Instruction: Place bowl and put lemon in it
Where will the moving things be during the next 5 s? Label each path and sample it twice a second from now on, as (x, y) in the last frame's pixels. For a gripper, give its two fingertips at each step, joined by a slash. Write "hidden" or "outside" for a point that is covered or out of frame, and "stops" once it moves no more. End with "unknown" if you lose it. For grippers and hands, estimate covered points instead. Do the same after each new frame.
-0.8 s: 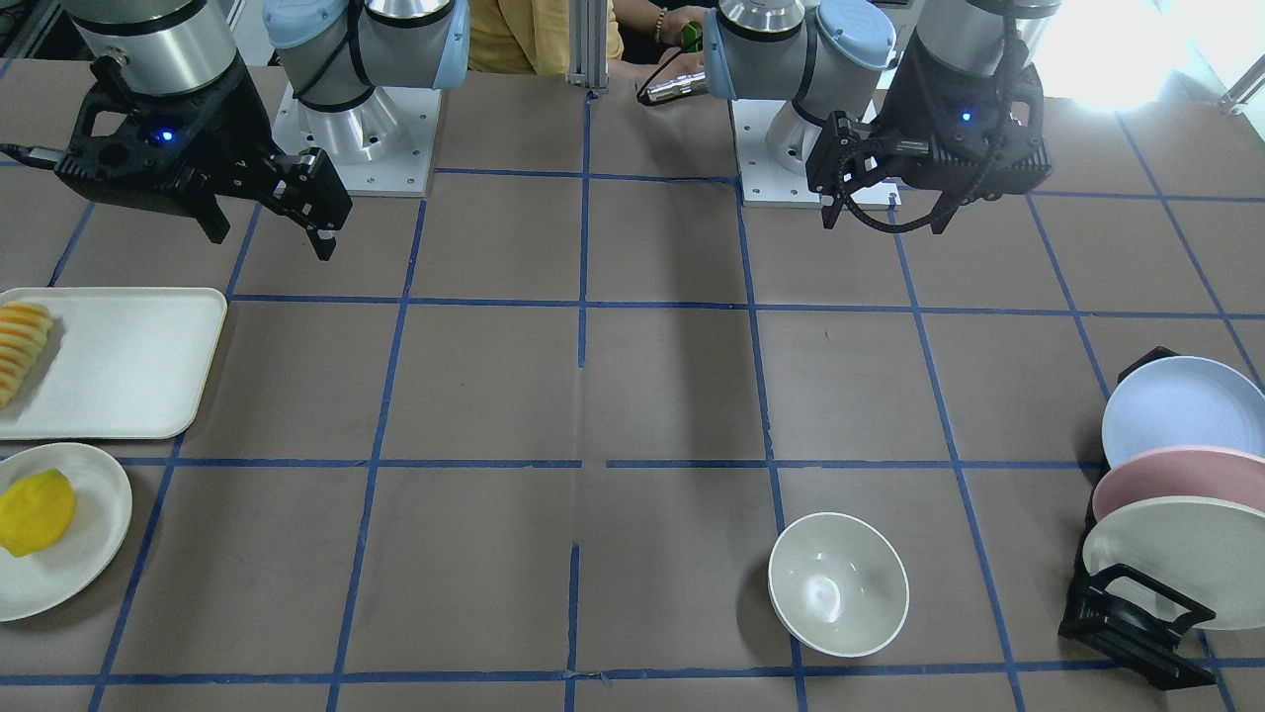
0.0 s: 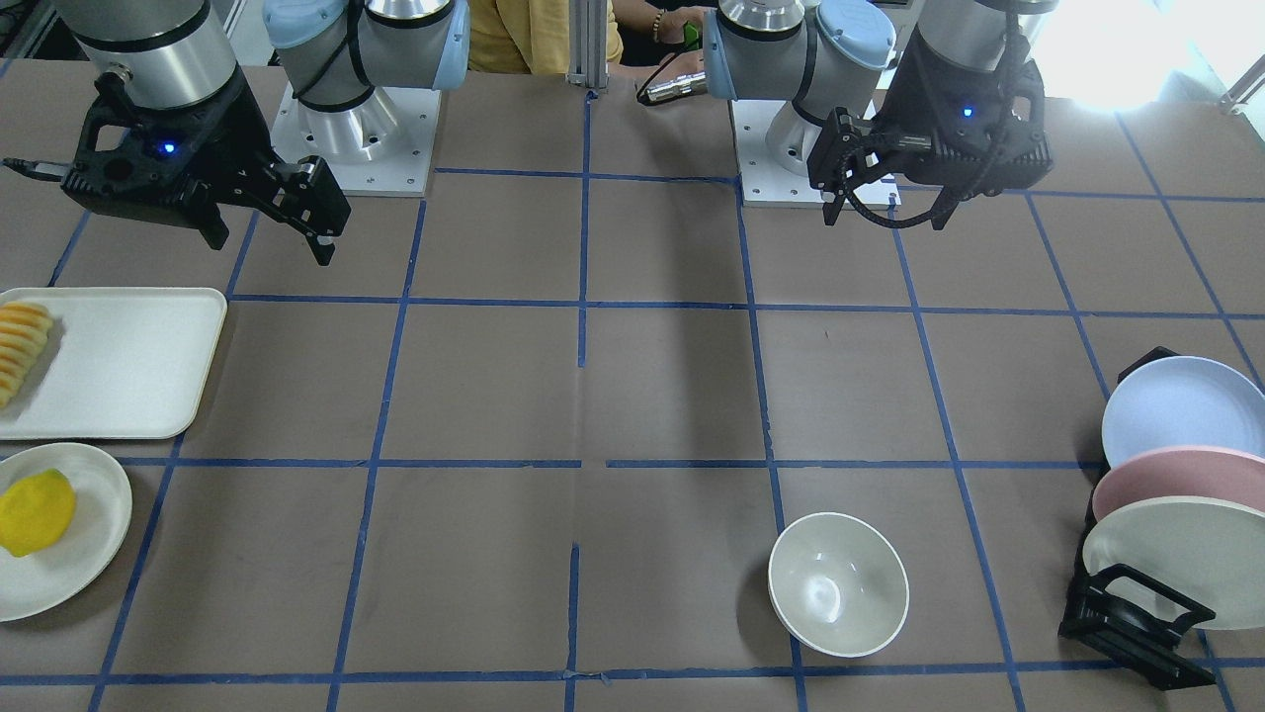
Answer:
white bowl: (838, 583) (838, 583) (838, 583) (838, 583) (833, 577) (826, 566) (797, 547) (656, 485) (611, 467) (594, 462) (581, 459)
yellow lemon: (34, 512) (34, 512) (34, 512) (34, 512) (32, 513) (28, 515) (25, 510) (22, 475) (129, 452) (268, 433) (396, 420)
robot's left gripper: (927, 226)/(830, 223) (920, 300)/(826, 296) (950, 467)/(863, 464) (954, 561)/(876, 556) (918, 583)/(850, 577) (878, 584)/(877, 584) (864, 557)/(864, 557) (713, 490)/(713, 490) (656, 470)/(656, 470) (636, 463)/(636, 463) (733, 457)/(670, 456)
robot's right gripper: (324, 258)/(227, 243) (248, 321)/(153, 312) (84, 393)/outside (31, 449)/outside (52, 498)/outside (69, 503)/outside (57, 498)/(2, 495) (53, 452)/outside (163, 430)/(102, 430) (321, 416)/(262, 413) (429, 395)/(372, 391)

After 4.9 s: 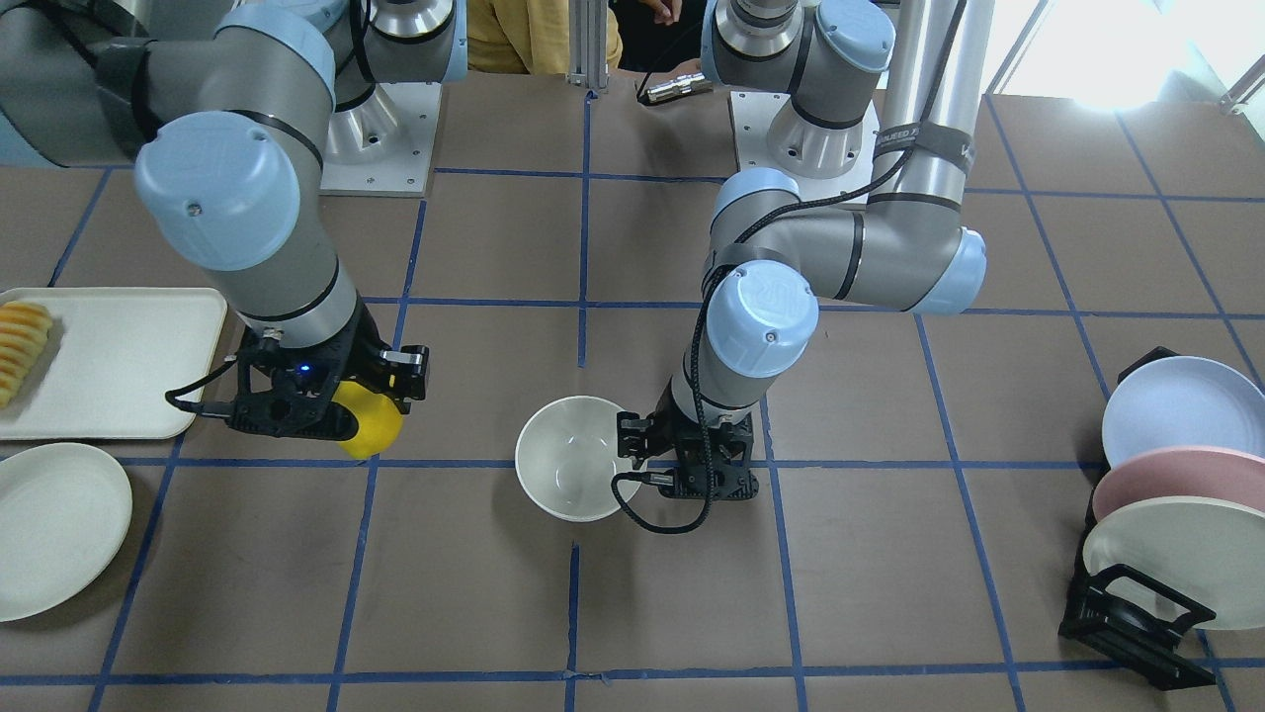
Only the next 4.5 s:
yellow lemon: (368, 419) (470, 422) (548, 434) (581, 467) stops
robot's left gripper: (689, 464)/(644, 462) (848, 404)/(765, 398) (900, 297)/(809, 287) (906, 272)/(812, 262) (901, 265)/(808, 255) (914, 239)/(820, 229) (938, 232)/(841, 224) (947, 235)/(848, 228) stops
robot's right gripper: (404, 401)/(346, 397) (500, 397)/(446, 393) (588, 417)/(537, 415) (608, 449)/(560, 448) (606, 455)/(559, 453) (605, 457)/(549, 453) (584, 434)/(505, 427) (448, 405)/(363, 385) (350, 339)/(259, 319) (341, 288)/(245, 278)

